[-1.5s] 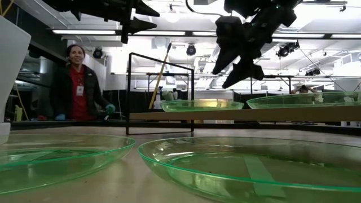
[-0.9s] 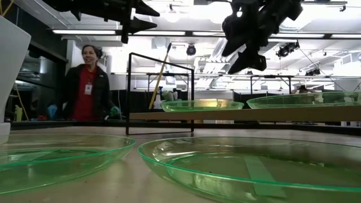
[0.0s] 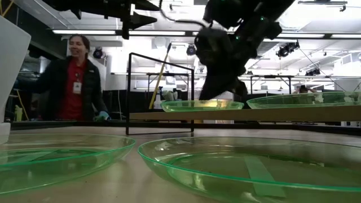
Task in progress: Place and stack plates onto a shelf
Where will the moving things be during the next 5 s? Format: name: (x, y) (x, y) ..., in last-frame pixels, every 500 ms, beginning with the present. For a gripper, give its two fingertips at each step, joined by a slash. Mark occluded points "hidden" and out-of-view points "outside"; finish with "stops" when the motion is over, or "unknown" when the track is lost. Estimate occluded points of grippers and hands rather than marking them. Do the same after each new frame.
robot's left gripper: (157, 19)/(159, 10) (157, 19)/(159, 9) (157, 19)/(159, 9) (157, 19)/(160, 9) outside outside (153, 36)/(138, 20) (142, 93)/(121, 83) (123, 135)/(98, 131) (103, 152)/(73, 149) (104, 150)/(102, 150)
robot's right gripper: (203, 101)/(203, 101) (202, 111)/(202, 111) (200, 97)/(200, 97) (244, 77)/(244, 77) (245, 57)/(245, 57) (251, 57)/(251, 57) (255, 51)/(255, 51) (249, 49)/(249, 49) (248, 50)/(248, 50) stops

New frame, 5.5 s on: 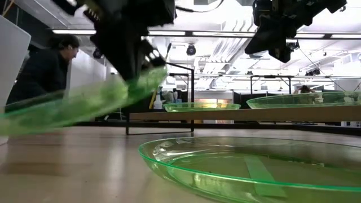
translucent green plate: (76, 105) (190, 75) (282, 54) (293, 66) (304, 79) (312, 89) (312, 92) (313, 95) (313, 97) stops
robot's left gripper: (133, 86)/(133, 85) (181, 22)/(181, 22) (243, 57)/(243, 57) (257, 66)/(257, 66) (263, 82)/(263, 82) (264, 82)/(264, 82) (261, 83)/(270, 76) (238, 37)/(247, 25) outside outside outside
robot's right gripper: (247, 52)/(247, 52) (247, 50)/(247, 50) (247, 24)/(247, 24) (251, 26)/(251, 26) (251, 27)/(251, 27) (251, 27)/(251, 27) (251, 27)/(251, 27) (266, 27)/(266, 27) (326, 66)/(326, 66) (314, 95)/(314, 95) (306, 111)/(306, 111)

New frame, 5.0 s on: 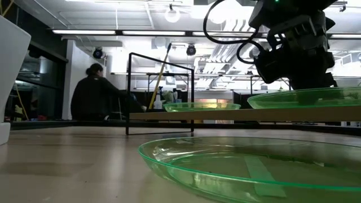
translucent green plate: (262, 169) (262, 169) (262, 169) (262, 169) (262, 169) (262, 169) (262, 169) (231, 147) (143, 110) (200, 38) (205, 60)
robot's left gripper: outside outside outside outside (197, 47)/(206, 30) (195, 103)/(212, 90) (184, 153)/(204, 146) (180, 151)/(181, 151) (142, 64)/(142, 64) (178, 28)/(178, 28) (177, 52)/(177, 52)
robot's right gripper: (306, 111)/(306, 111) (290, 104)/(290, 104) (298, 65)/(298, 65) (287, 39)/(287, 39) (282, 41)/(282, 41) stops

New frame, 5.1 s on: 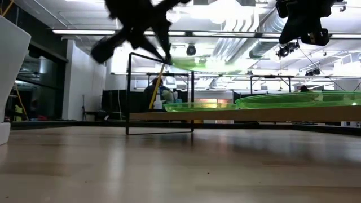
translucent green plate: (206, 65) (200, 82) (200, 86) (203, 94) (206, 103) (208, 106) stops
robot's left gripper: (171, 62)/(171, 62) (163, 77)/(163, 77) (164, 81)/(165, 81) (173, 82)/(181, 78) (170, 81)/(185, 75) outside outside (117, 7)/(117, 7) (102, 22)/(102, 22) (98, 27)/(98, 27) (87, 44)/(87, 44)
robot's right gripper: (281, 42)/(281, 42) (281, 42)/(281, 42) (281, 42)/(281, 42) (280, 43)/(280, 43) (280, 43)/(280, 43) (277, 40)/(277, 40) (270, 33)/(270, 33) (259, 13)/(259, 13) outside outside outside

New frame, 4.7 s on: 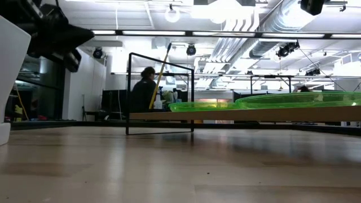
robot's left gripper: (94, 34)/(94, 34) (87, 42)/(87, 42) (87, 42)/(87, 42) (87, 42)/(87, 42) (87, 41)/(87, 41) (88, 42)/(87, 42) (87, 42)/(87, 42) (80, 36)/(80, 36) stops
robot's right gripper: outside outside (278, 3)/(278, 3) (286, 25)/(286, 25) (283, 45)/(283, 45) (284, 51)/(284, 52) stops

